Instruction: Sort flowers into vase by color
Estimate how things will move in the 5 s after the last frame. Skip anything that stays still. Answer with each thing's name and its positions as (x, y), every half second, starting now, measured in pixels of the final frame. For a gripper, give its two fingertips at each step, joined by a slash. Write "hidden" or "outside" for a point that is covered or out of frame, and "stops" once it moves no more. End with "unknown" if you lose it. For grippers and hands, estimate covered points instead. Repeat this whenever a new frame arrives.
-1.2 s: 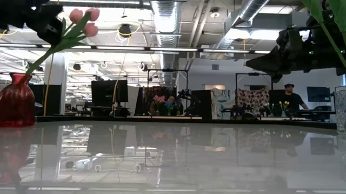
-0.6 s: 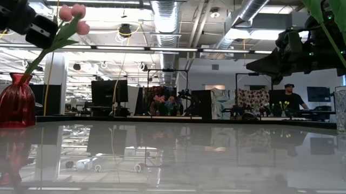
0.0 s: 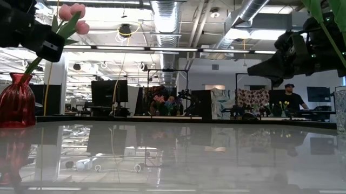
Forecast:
robot's left gripper: (45, 27)/(31, 19) (59, 38)/(48, 31) (64, 48)/(56, 42) stops
robot's right gripper: (246, 70)/(246, 70) (246, 73)/(246, 74) (246, 73)/(246, 74) (253, 75)/(253, 76) (262, 82)/(261, 83) stops

